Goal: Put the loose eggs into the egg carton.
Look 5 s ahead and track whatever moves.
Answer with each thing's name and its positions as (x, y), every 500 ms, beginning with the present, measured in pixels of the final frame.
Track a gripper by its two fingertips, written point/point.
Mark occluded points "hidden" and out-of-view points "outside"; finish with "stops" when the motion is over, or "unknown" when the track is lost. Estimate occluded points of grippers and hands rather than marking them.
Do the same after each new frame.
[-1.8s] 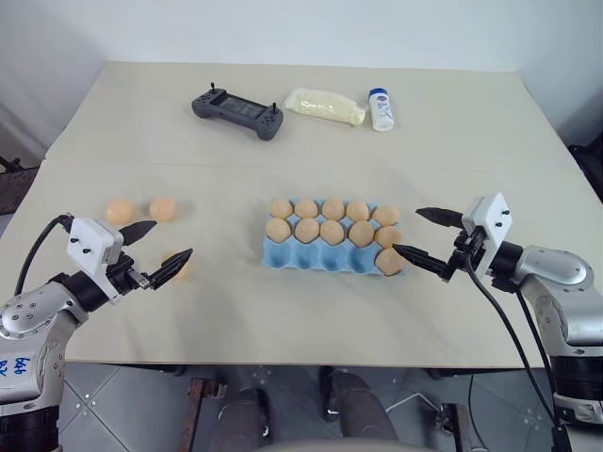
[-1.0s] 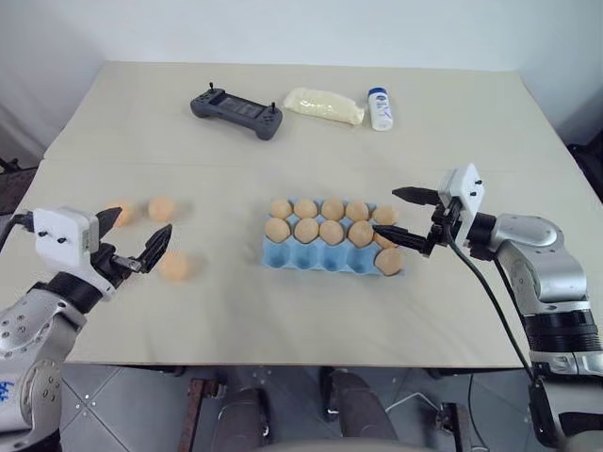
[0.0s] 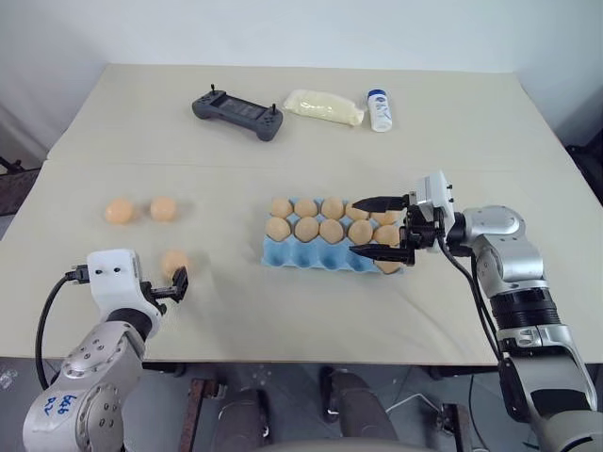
brown egg: (175, 265) (166, 265) (197, 238) (228, 211) (305, 213) (350, 231) (366, 234) (372, 244) (371, 258) stops
left gripper: (120, 267)/(184, 267) (127, 263)/(187, 264) (172, 231)/(217, 235) (217, 199)/(248, 207) (300, 199)/(325, 218) (348, 218)/(371, 240) (364, 221)/(385, 243) (373, 219)/(393, 245) (354, 213)/(378, 246) (266, 217)/(299, 240) (178, 221)/(220, 234)
right gripper: (351, 205)/(349, 249) (352, 205)/(349, 248) (360, 211)/(356, 254) (368, 217)/(364, 260) (403, 229)/(392, 271) (422, 231)/(406, 272) (427, 233)/(409, 273) (429, 233)/(409, 272) (426, 227)/(407, 267) (411, 221)/(395, 262) (395, 216)/(383, 257)

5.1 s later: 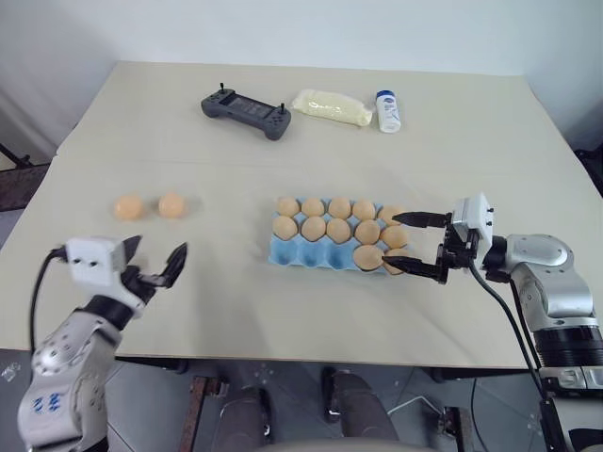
brown egg: hidden hidden (107, 269) (107, 269) (151, 256) (252, 234) (324, 229) (338, 237) (340, 256) stops
left gripper: (141, 236)/(186, 243) (102, 244)/(155, 249) (63, 253)/(124, 254) (73, 257)/(123, 258) (132, 245)/(169, 250) (243, 221)/(270, 236) (322, 214)/(343, 236) (339, 217)/(357, 244) (350, 217)/(365, 252) (221, 189)/(254, 209) (108, 245)/(154, 248)
right gripper: (392, 218)/(382, 258) (388, 219)/(379, 259) (383, 220)/(376, 260) (382, 222)/(374, 262) (385, 222)/(376, 263) (393, 222)/(382, 263) (400, 224)/(386, 265) (405, 228)/(388, 268) (408, 227)/(390, 266) (398, 217)/(385, 257) (385, 215)/(375, 255)

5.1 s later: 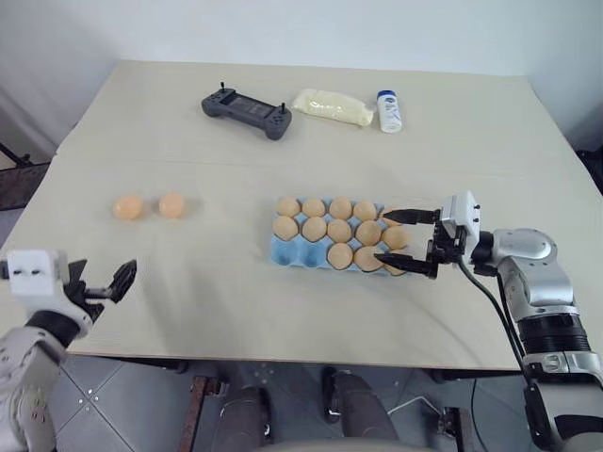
brown egg: (171, 206) (171, 206) (172, 207) (173, 207) (175, 207) (261, 192) (290, 228) (298, 245) (309, 252) stops
left gripper: (87, 260)/(135, 260) (102, 212)/(150, 217) (126, 203)/(174, 207) (151, 195)/(198, 198) (165, 194)/(194, 198) (270, 176)/(285, 190) (307, 215)/(318, 232) (315, 229)/(324, 251) (313, 216)/(330, 250) (218, 139)/(253, 165) (94, 212)/(142, 216)
right gripper: (383, 215)/(373, 255) (373, 218)/(366, 257) (377, 221)/(368, 260) (381, 224)/(371, 263) (383, 224)/(373, 264) (387, 220)/(376, 260) (397, 235)/(388, 281) (409, 244)/(399, 288) (413, 247)/(402, 290) (420, 241)/(410, 287) (411, 233)/(402, 278)

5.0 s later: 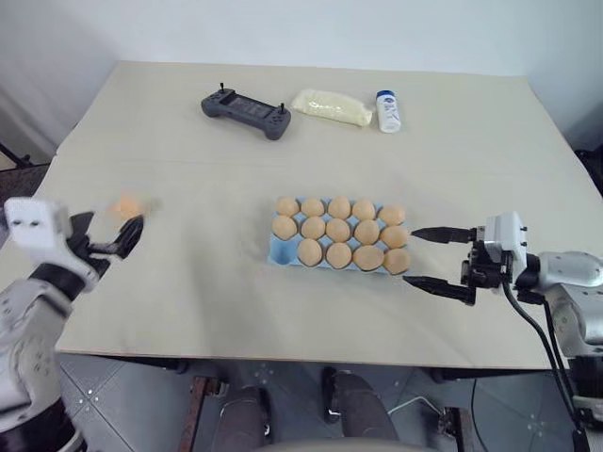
brown egg: (129, 207) (127, 208) (124, 209) (124, 209) (126, 208) (124, 208) (133, 198) (174, 174) (257, 189) (273, 222) (280, 246)
left gripper: (94, 212)/(142, 216) (53, 226)/(106, 225) (30, 228)/(86, 224) (18, 220)/(76, 214) (38, 196)/(96, 194) (87, 189)/(141, 188) (105, 187)/(147, 189) (156, 168)/(188, 173) (250, 176)/(276, 192) (269, 207)/(290, 228) (278, 224)/(295, 247)
right gripper: (411, 233)/(402, 278) (420, 227)/(412, 271) (434, 221)/(427, 264) (441, 219)/(435, 261) (443, 217)/(436, 260) (448, 220)/(442, 264) (453, 220)/(446, 264) (458, 223)/(450, 267) (465, 225)/(456, 271) (465, 221)/(454, 268) (465, 221)/(453, 267)

